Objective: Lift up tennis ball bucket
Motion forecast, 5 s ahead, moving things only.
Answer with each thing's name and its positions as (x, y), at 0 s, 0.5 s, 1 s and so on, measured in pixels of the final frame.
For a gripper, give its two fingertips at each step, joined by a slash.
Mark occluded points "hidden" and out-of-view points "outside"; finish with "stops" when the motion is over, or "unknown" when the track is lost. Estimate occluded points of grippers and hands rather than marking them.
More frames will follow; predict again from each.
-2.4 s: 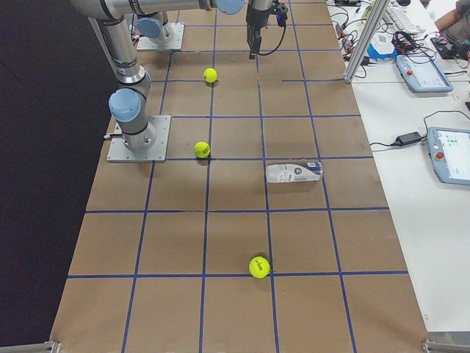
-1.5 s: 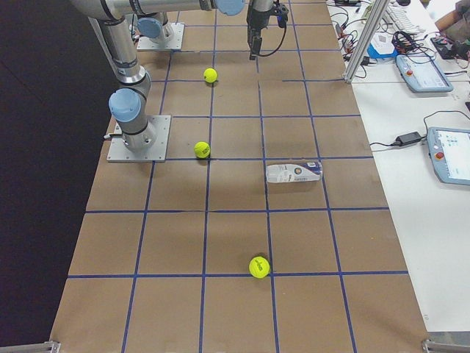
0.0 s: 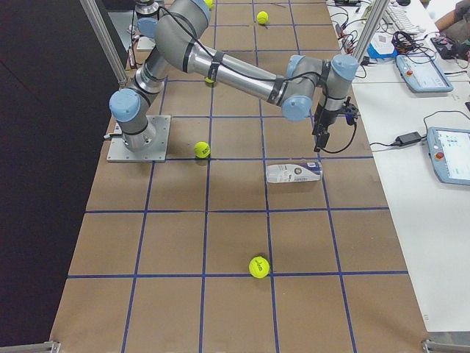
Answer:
white tennis ball can: (295, 173) (295, 173) (295, 173) (295, 173) (295, 169) (297, 158) (297, 144) (288, 112) (279, 85) (274, 77) (268, 70)
robot's right gripper: (314, 136)/(315, 152) (318, 153)/(319, 169) (312, 157)/(314, 174) (310, 162)/(313, 179) (309, 164)/(311, 179) (315, 162)/(317, 173) (312, 128)/(318, 137) (295, 91)/(305, 97) (280, 72)/(290, 74) (270, 63)/(281, 64) (259, 53)/(269, 54)

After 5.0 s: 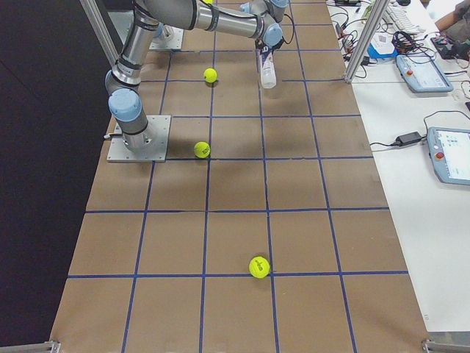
white tennis ball can: (267, 69) (261, 69) (256, 68) (256, 68) (256, 68) (256, 68) (256, 68) (256, 68) (259, 63) (266, 50) (278, 42)
robot's left gripper: outside outside outside outside (255, 3)/(258, 6) (261, 29)/(264, 32) (258, 49)/(260, 51) (257, 56)/(259, 56) (262, 53)/(263, 53) (271, 41)/(271, 41) (283, 18)/(284, 17)
robot's right gripper: (258, 53)/(269, 54) (251, 54)/(267, 56) (265, 61)/(282, 65) (266, 66)/(283, 76) (258, 56)/(271, 72) (251, 45)/(254, 62) (254, 39)/(256, 55) (262, 38)/(263, 53) (260, 40)/(259, 54) (257, 45)/(256, 59) (257, 45)/(256, 60)

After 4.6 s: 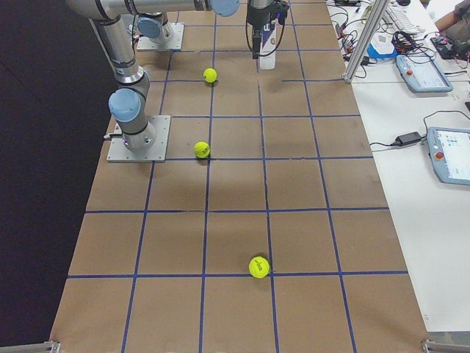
white tennis ball can: (268, 47) (281, 40) (290, 36) (290, 39) (291, 42) stops
robot's left gripper: (273, 36)/(273, 36) (286, 15)/(286, 15) (295, 26)/(295, 27) (296, 37)/(296, 38) (296, 39)/(295, 42) (290, 12)/(288, 22) outside outside outside outside outside

